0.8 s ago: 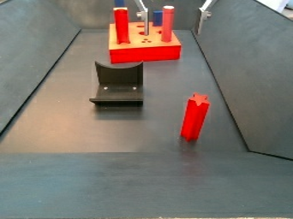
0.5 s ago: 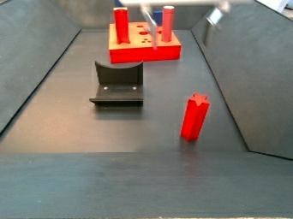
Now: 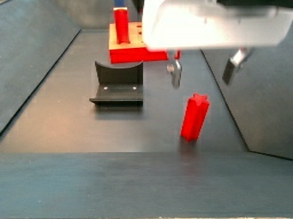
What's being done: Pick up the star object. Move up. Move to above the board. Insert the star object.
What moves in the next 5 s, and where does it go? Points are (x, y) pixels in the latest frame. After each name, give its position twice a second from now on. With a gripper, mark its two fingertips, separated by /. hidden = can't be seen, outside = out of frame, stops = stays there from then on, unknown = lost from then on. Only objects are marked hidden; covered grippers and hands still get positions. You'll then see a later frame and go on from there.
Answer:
red star peg: (195, 117) (194, 117) (193, 117) (192, 114) (192, 105) (198, 88) (211, 61) (217, 34) (210, 14) (195, 3) hidden
gripper: (178, 85)/(222, 83) (173, 111)/(216, 106) (186, 110)/(205, 107) (184, 109)/(204, 106) (181, 100)/(201, 98) (187, 79)/(209, 78) (200, 49)/(224, 48) (214, 3)/(242, 3) outside outside outside

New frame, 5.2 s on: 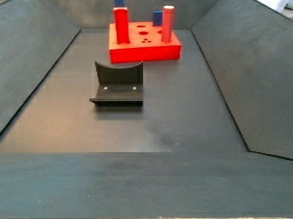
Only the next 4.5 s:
red star peg: hidden hidden hidden hidden (166, 2) (165, 9) (164, 14) (163, 17) (163, 18) (166, 23)
gripper: outside outside outside outside outside outside (158, 5)/(168, 7) (157, 7)/(168, 8) (159, 9)/(170, 10) (162, 16)/(172, 17)

